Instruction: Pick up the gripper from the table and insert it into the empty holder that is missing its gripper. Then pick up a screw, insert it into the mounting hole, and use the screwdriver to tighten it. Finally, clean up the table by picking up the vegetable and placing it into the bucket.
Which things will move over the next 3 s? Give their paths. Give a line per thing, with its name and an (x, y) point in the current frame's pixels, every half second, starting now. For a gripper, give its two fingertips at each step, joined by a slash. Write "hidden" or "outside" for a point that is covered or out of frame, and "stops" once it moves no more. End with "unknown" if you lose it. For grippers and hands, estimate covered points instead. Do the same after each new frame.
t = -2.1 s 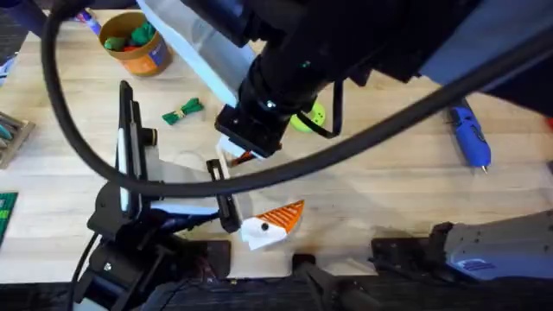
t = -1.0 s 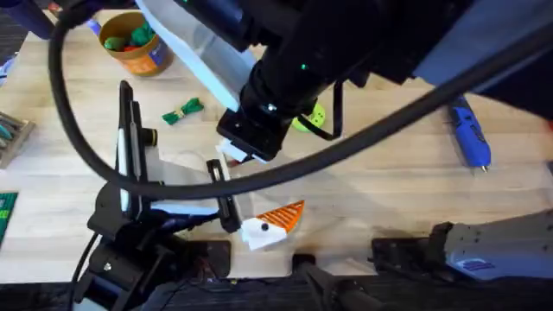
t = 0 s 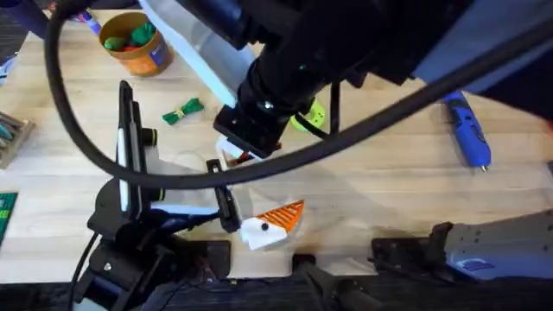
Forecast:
right gripper: (235, 145)/(240, 147) (236, 147)/(242, 149) (238, 149)/(243, 151) (237, 150)/(243, 151) (237, 151)/(243, 151) (235, 154)/(245, 149) (231, 160)/(250, 146)

